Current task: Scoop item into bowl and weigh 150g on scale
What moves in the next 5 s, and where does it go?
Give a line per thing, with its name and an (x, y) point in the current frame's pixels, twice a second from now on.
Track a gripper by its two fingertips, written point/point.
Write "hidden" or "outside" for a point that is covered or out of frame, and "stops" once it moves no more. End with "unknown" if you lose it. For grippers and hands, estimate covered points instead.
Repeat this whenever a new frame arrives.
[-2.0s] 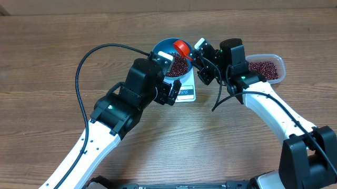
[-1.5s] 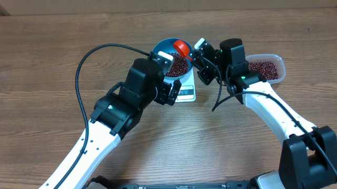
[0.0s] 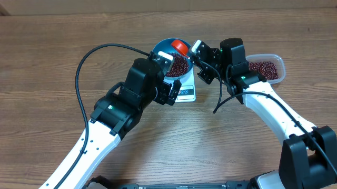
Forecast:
red scoop with blue handle: (185, 53) (202, 41) (239, 46) (269, 61) (269, 70) (265, 74) (263, 75) (259, 76) (266, 78) (259, 74) (263, 73)
robot's right gripper: (195, 60)/(195, 60) (202, 52)/(202, 52) (246, 55)/(246, 55) (274, 71)/(274, 71) (267, 80)/(267, 80) (265, 80)/(265, 80) (262, 83)/(262, 83) (258, 81)/(258, 81) (264, 84)/(264, 84) (259, 80)/(259, 80) (262, 73)/(262, 73)

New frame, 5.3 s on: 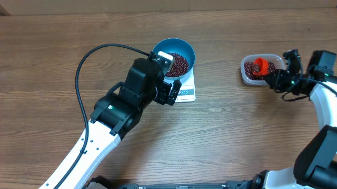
red scoop with blue handle: (266, 72) (274, 69) (263, 68) (225, 66) (205, 57) (188, 51) stops
robot's right gripper: (266, 78)/(266, 78) (274, 76)/(274, 76) (265, 76)/(265, 76) (231, 73)/(231, 73) (210, 59)/(210, 59) (195, 59)/(195, 59) (195, 58)/(195, 58) (195, 59)/(195, 59) (196, 59)/(196, 59) (196, 59)/(196, 59) (197, 56)/(197, 56)

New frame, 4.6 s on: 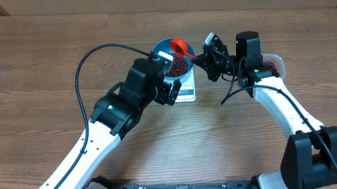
red scoop with blue handle: (186, 51) (187, 49) (187, 48) (188, 48) (188, 49) (188, 49) (190, 50) (224, 47) (258, 53) (269, 63) (268, 64)
robot's right gripper: (196, 59)/(196, 59) (197, 56)/(197, 56) (197, 56)/(197, 56) (197, 55)/(197, 55) (197, 56)/(197, 56) (197, 56)/(197, 56) (197, 58)/(197, 58) (218, 51)/(218, 51) (268, 64)/(268, 64) (272, 73)/(272, 73) (272, 73)/(272, 73)

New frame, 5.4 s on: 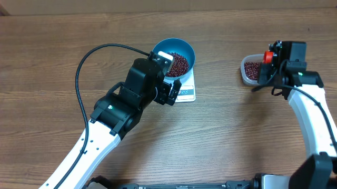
red scoop with blue handle: (267, 63) (260, 68) (262, 71) (260, 75) stops
robot's right gripper: (267, 72)/(267, 72) (257, 74)/(264, 77) (259, 79)/(266, 82) (262, 84)/(271, 88) (261, 79)/(277, 85) (255, 75)/(277, 79) (249, 76)/(274, 77) stops

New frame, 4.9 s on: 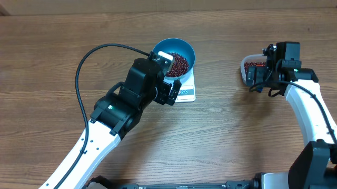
robot's left gripper: (151, 69)/(178, 82) (151, 69)/(178, 82) (151, 69)/(178, 81) (151, 69)/(178, 82) (151, 69)/(178, 81) (148, 76)/(175, 89) (140, 96)/(166, 107) (118, 113)/(144, 118) (104, 112)/(132, 116) (97, 109)/(126, 113) (96, 102)/(126, 108)

